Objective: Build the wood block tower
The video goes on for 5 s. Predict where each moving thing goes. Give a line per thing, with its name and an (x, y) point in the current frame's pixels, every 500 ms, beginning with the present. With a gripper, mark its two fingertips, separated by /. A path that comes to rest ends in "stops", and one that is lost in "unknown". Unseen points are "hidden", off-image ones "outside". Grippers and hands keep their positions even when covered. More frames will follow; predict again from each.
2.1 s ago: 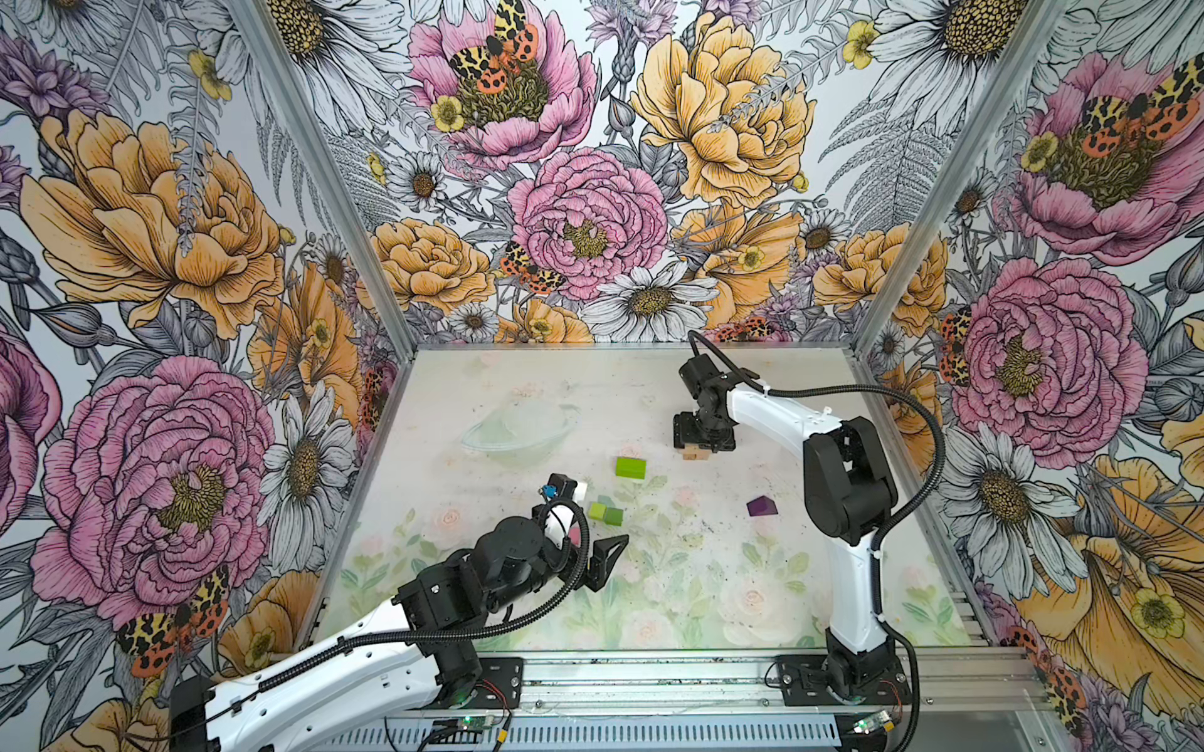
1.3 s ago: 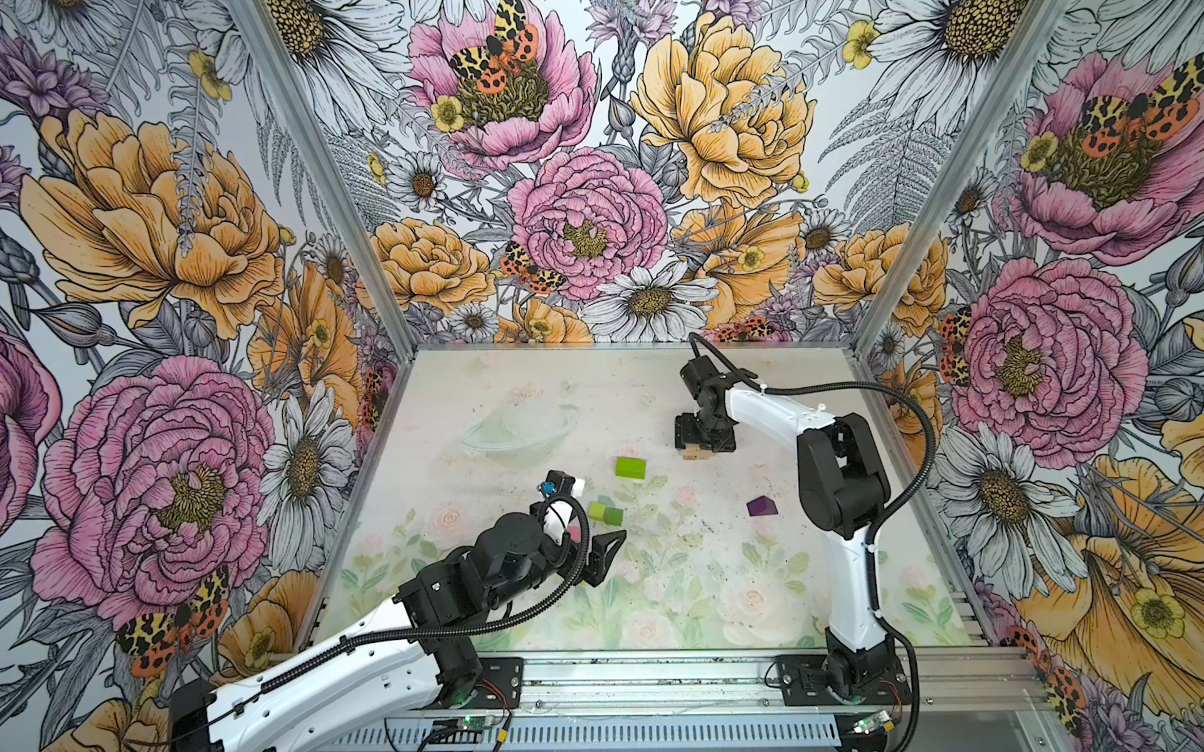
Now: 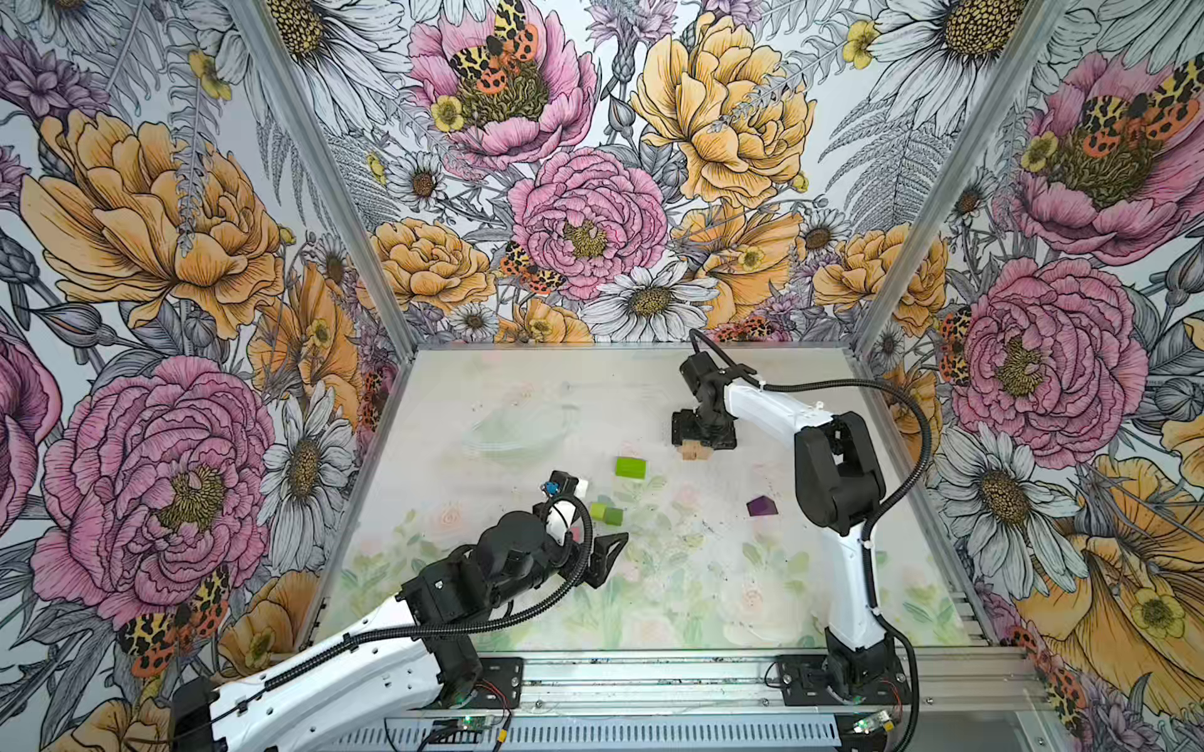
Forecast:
robot's left gripper: (583, 511)/(626, 537) (579, 500)/(623, 523) (601, 505)/(650, 524) (624, 487)/(674, 505) (617, 480)/(667, 495) (559, 512)/(607, 518) (552, 522)/(599, 527) (547, 519)/(594, 523) (532, 529)/(576, 526) (513, 532)/(556, 525) (491, 522)/(534, 513)
robot's right gripper: (678, 443)/(715, 446) (695, 431)/(736, 435) (732, 480)/(777, 485) (740, 501)/(784, 505) (739, 505)/(782, 509) (690, 467)/(730, 466) (639, 469)/(666, 458) (621, 464)/(646, 449) (626, 465)/(656, 451) (611, 535)/(633, 524) (585, 544)/(607, 535)

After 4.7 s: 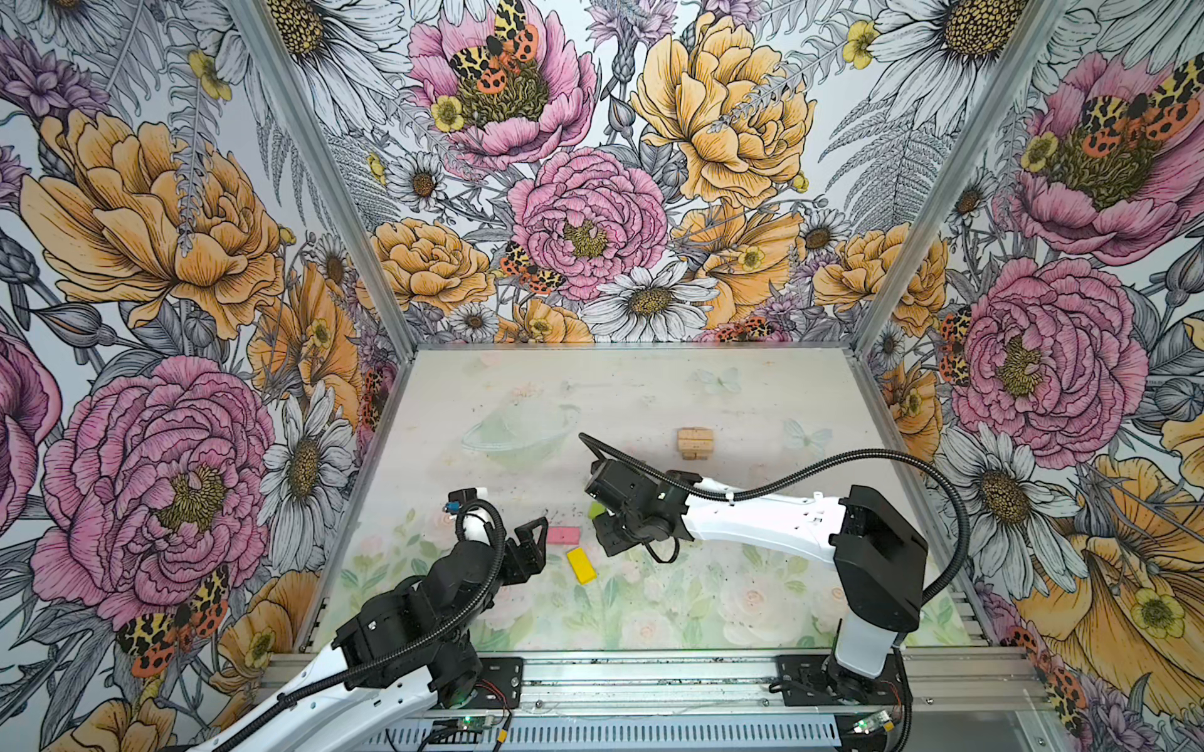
yellow block: (581, 564) (581, 564) hidden hidden hidden hidden hidden hidden (692, 438) stops
robot's left gripper: (506, 530)/(546, 522) (485, 515)/(528, 506) (478, 518)/(522, 510) (468, 520)/(511, 512) (465, 522)/(508, 514) (467, 517)/(513, 509) (528, 500)/(574, 494) (584, 495)/(629, 492) (593, 488)/(637, 485) (590, 483)/(633, 479) (589, 482)/(631, 477)
robot's right gripper: (600, 537)/(621, 527) (581, 553)/(604, 545) (573, 569)/(596, 559) (574, 572)/(595, 561) (581, 568)/(594, 562) (609, 531)/(622, 527) (659, 478)/(673, 477) (683, 439)/(696, 439) stops

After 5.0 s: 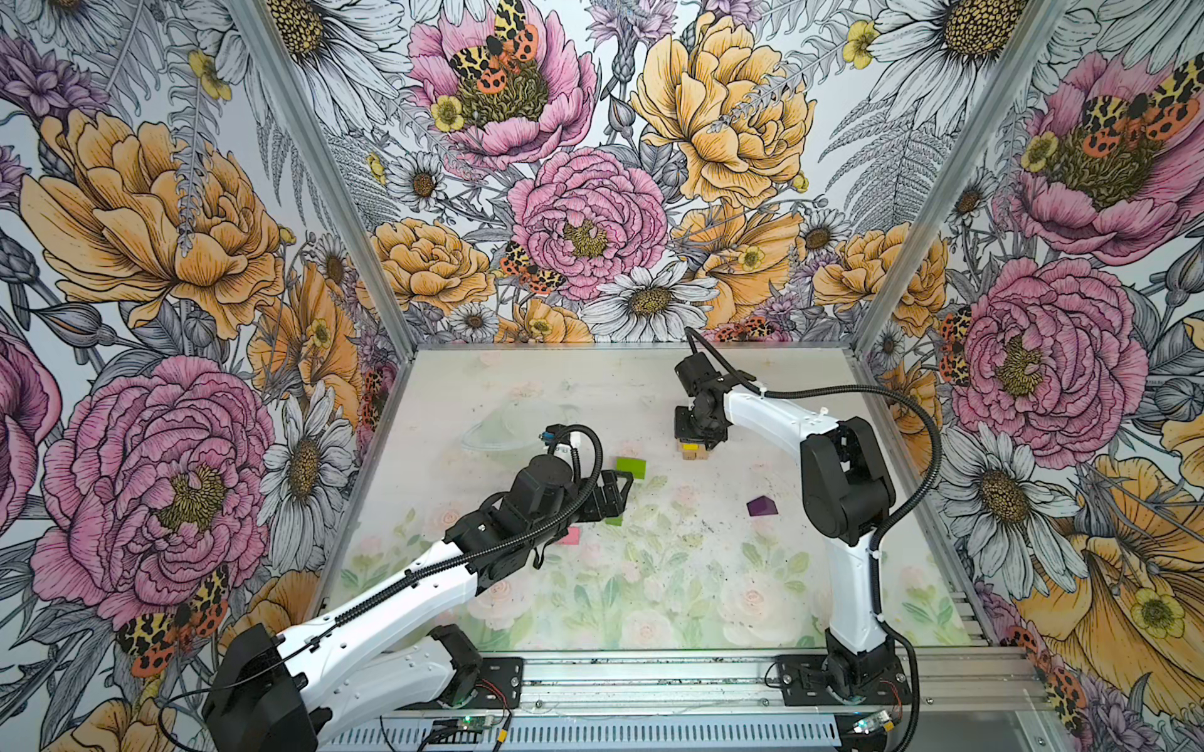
robot's left gripper: (589, 482)/(631, 477) (587, 480)/(629, 475) (588, 478)/(630, 473) (588, 479)/(630, 474) (584, 478)/(626, 473) (568, 491)/(609, 488) (555, 538)/(595, 535) (538, 556)/(574, 546) (519, 559)/(558, 540) (538, 541)/(582, 531) (542, 538)/(585, 532)
robot's right gripper: (685, 437)/(697, 438) (686, 434)/(698, 435) (686, 436)/(699, 437) (681, 436)/(701, 438) (680, 436)/(705, 438) (695, 431)/(723, 434) (686, 476)/(715, 476) (664, 484)/(690, 482) (667, 477)/(694, 476) (684, 462)/(718, 462) (698, 466)/(732, 467)

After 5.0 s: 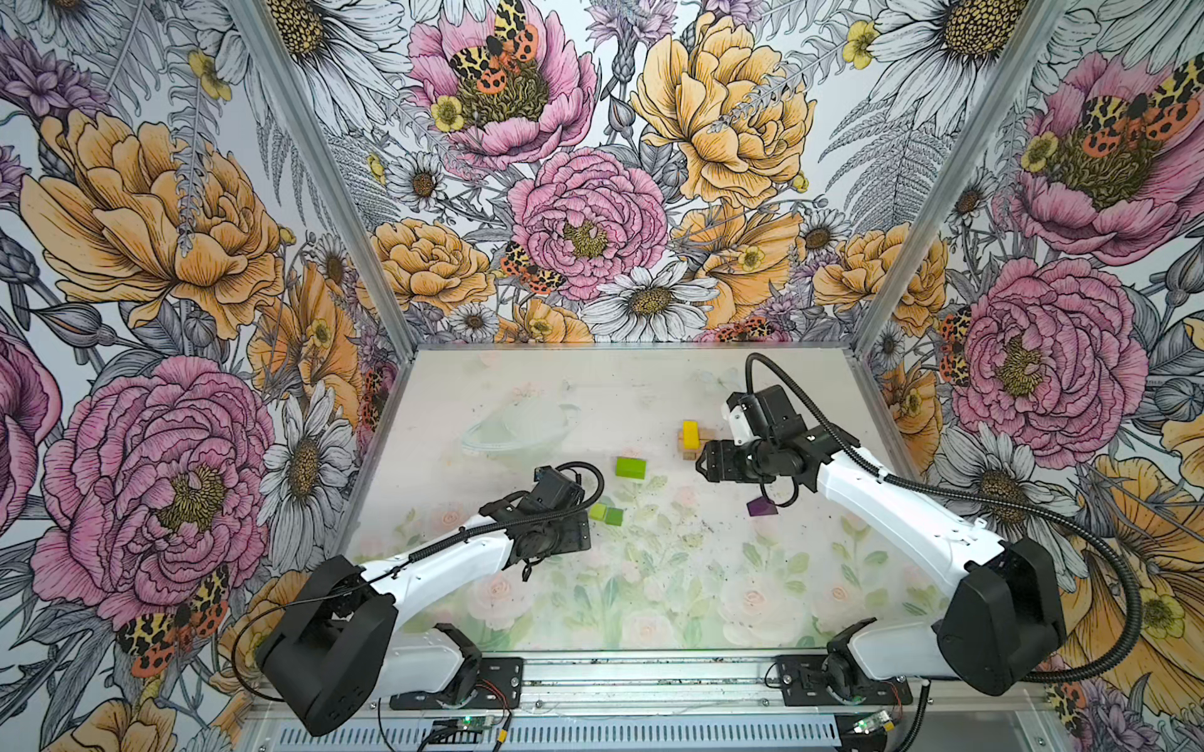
pink block: hidden hidden hidden (651, 541) (651, 541) (651, 541) (651, 541) (651, 541) (651, 541) (653, 540) (680, 511)
robot's left gripper: (542, 538)/(585, 532) (555, 530)/(596, 525) (601, 531)/(640, 531) (646, 517)/(684, 521) (581, 509)/(629, 509) (536, 543)/(582, 539) (531, 546)/(576, 543) (529, 545)/(575, 542) (529, 545)/(576, 541) (531, 542)/(579, 540) (537, 534)/(585, 532)
robot's right gripper: (698, 466)/(732, 467) (712, 461)/(745, 465) (717, 468)/(751, 472) (728, 479)/(763, 484) (714, 496)/(746, 497) (668, 518)/(698, 513) (635, 536)/(662, 529) (638, 543)/(663, 535) (645, 545)/(660, 540) (649, 539)/(662, 535) (666, 510)/(679, 508)

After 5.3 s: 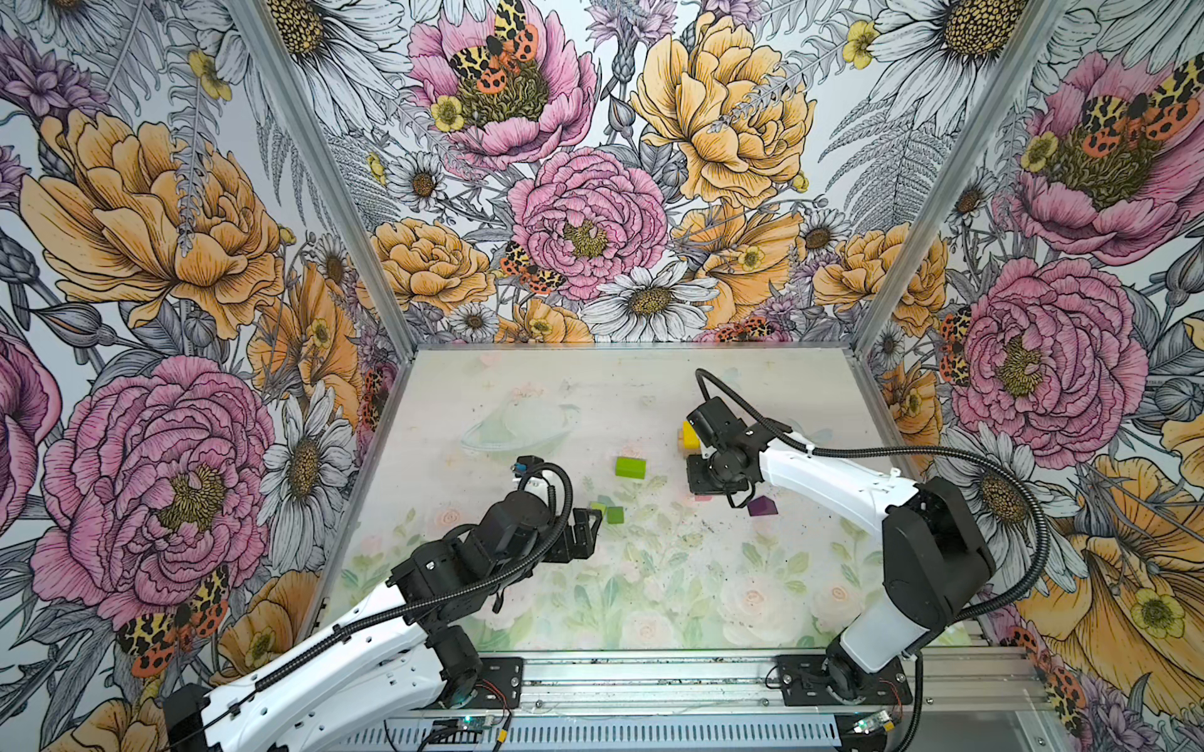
pink block: (704, 485) (722, 438) (717, 436) (711, 438) stops
robot's left gripper: (552, 515)/(600, 515) (615, 469)/(663, 475) (613, 457)/(660, 462) (611, 453)/(657, 456) (611, 452)/(656, 455) (611, 453)/(656, 456) (611, 453)/(656, 456) (608, 454)/(653, 457) (601, 455)/(646, 457) stops
robot's right gripper: (693, 485)/(707, 485) (712, 439)/(725, 441) (710, 435)/(723, 437) (705, 434)/(717, 436) (702, 434)/(714, 436) (699, 431)/(713, 433) (696, 431)/(717, 434) (693, 432)/(717, 436) stops

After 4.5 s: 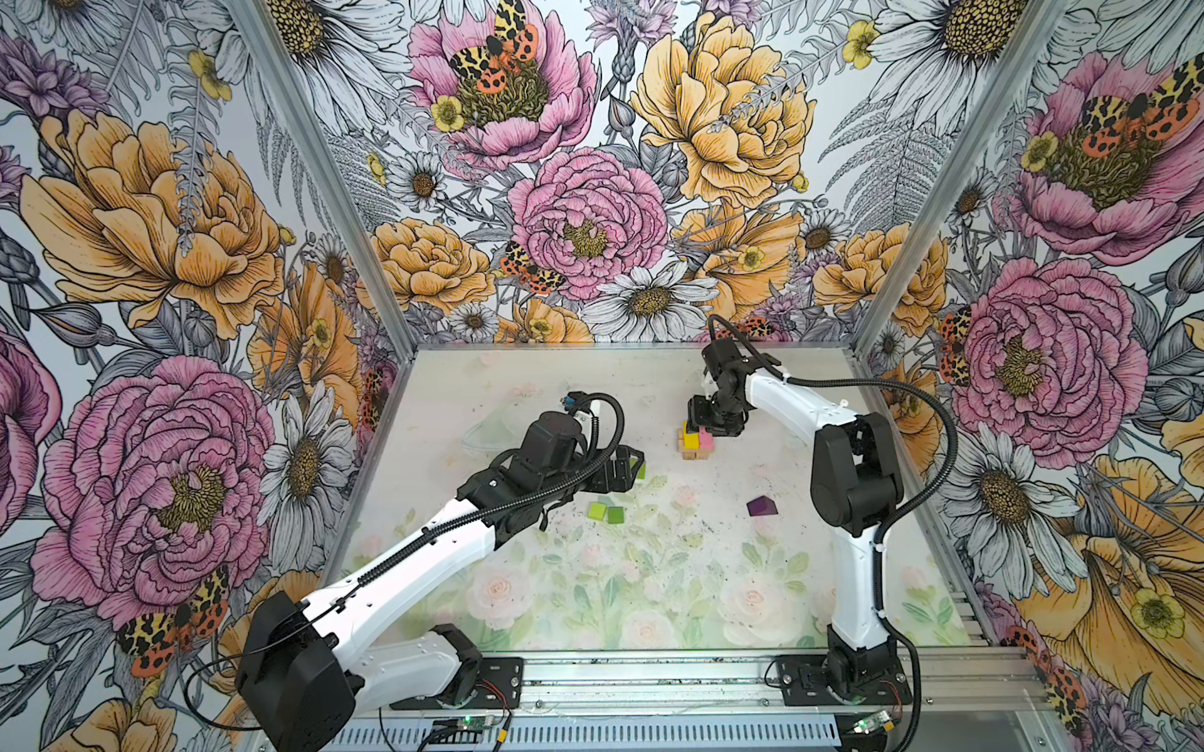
robot's left gripper: (597, 455)/(642, 457) (597, 455)/(642, 458) (595, 454)/(639, 456) (601, 476)/(646, 483) (605, 505)/(650, 516) (591, 517)/(638, 527) (535, 520)/(581, 513) (501, 520)/(545, 499) stops
robot's right gripper: (688, 430)/(713, 433) (686, 432)/(711, 436) (688, 431)/(713, 434) (716, 443)/(744, 446) (742, 500)/(772, 507) (741, 513)/(770, 520) (731, 500)/(759, 507) (674, 488)/(699, 489) (622, 493)/(647, 491) (595, 512)/(627, 510) (590, 513)/(623, 512)

